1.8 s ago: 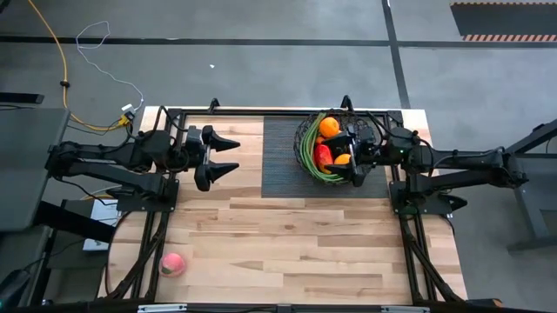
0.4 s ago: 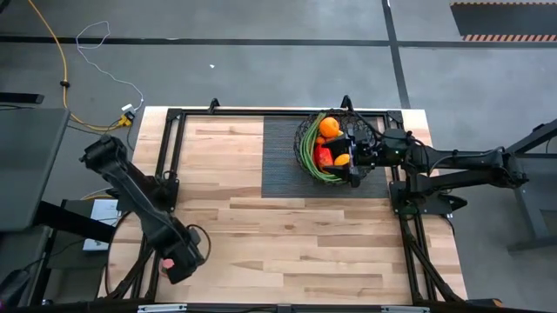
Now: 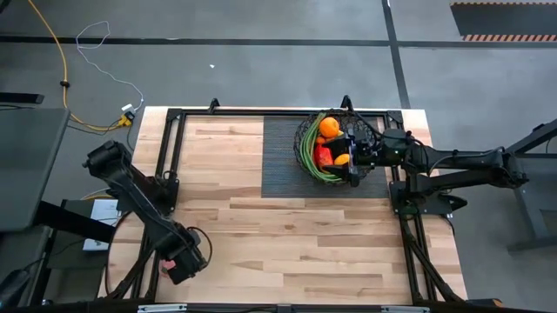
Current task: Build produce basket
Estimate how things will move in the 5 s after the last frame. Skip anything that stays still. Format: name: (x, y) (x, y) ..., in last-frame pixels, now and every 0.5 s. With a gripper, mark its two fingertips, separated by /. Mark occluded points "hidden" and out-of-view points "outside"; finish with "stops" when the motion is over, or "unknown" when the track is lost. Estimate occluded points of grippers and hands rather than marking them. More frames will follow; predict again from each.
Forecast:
pink peach: (172, 264) (169, 270) (168, 273) (175, 267) (232, 199) (262, 160) (265, 152) (268, 150) (282, 148) (285, 156) (285, 156)
robot's left gripper: (162, 251)/(171, 270) (166, 258)/(174, 278) (168, 262)/(174, 282) (171, 263)/(175, 281) (242, 198)/(246, 211) (264, 135)/(266, 153) (265, 142)/(265, 158) (268, 142)/(268, 153) (284, 146)/(283, 148) (286, 156)/(285, 156) (286, 154)/(285, 154)
robot's right gripper: (322, 167)/(321, 146) (322, 167)/(321, 147) (321, 168)/(322, 148) (321, 168)/(322, 148) (321, 168)/(322, 148) (322, 160)/(322, 140) (323, 159)/(322, 138) (317, 156)/(320, 132) (290, 163)/(291, 135) (278, 169)/(279, 140) (277, 174)/(277, 144)

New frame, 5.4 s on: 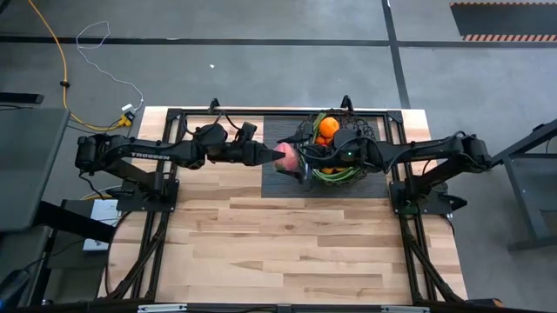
pink peach: (285, 156) (285, 157) (304, 148) (322, 139) (334, 134) (345, 131) (356, 127) (353, 128) (346, 130) stops
robot's left gripper: (286, 154)/(285, 154) (286, 151)/(284, 154) (282, 142)/(278, 146) (244, 121)/(250, 140) (243, 138)/(248, 163) (245, 139)/(249, 164) (244, 137)/(249, 161) stops
robot's right gripper: (277, 171)/(277, 146) (277, 171)/(277, 147) (281, 168)/(282, 143) (310, 153)/(314, 130) (326, 145)/(329, 126) (328, 146)/(331, 127) (350, 129)/(365, 117) (342, 139)/(355, 128) stops

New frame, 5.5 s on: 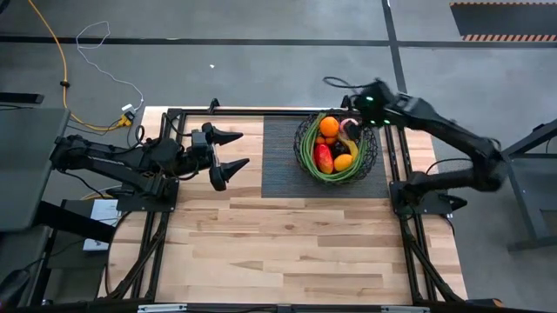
robot's left gripper: (243, 135)/(249, 159) (250, 142)/(248, 166) (236, 135)/(234, 158) (236, 139)/(234, 158) (235, 150)/(235, 151) (233, 152)/(233, 152) (227, 167)/(227, 167) (220, 172)/(220, 172) stops
robot's right gripper: (343, 127)/(359, 114) (339, 143)/(341, 128) (329, 152)/(329, 129) (327, 154)/(327, 137) (328, 148)/(328, 148) (332, 151)/(332, 151) (336, 155)/(336, 155) (336, 155)/(336, 155) (336, 154)/(336, 154) (343, 153)/(343, 153) (360, 153)/(360, 153)

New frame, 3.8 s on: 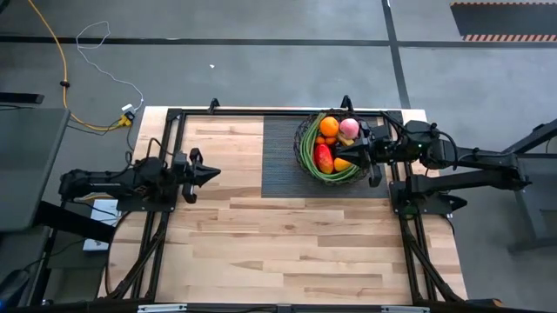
robot's right gripper: (336, 154)/(336, 154) (338, 153)/(338, 153) (359, 151)/(359, 151) (355, 163)/(355, 163) (351, 170)/(351, 170) (349, 177)/(349, 177) stops

